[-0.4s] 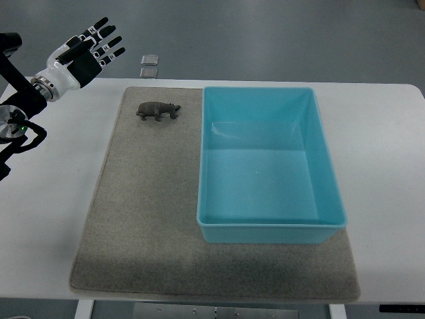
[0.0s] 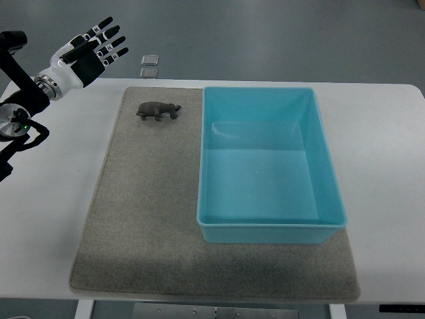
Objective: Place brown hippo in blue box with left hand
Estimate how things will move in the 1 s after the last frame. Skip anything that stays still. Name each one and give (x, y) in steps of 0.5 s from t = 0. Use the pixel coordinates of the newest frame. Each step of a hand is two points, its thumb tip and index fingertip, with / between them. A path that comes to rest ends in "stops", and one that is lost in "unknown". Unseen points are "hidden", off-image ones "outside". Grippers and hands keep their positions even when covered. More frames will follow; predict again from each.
black and white robot hand: (119, 27)/(112, 18) (132, 62)/(122, 30) (141, 102)/(148, 57)

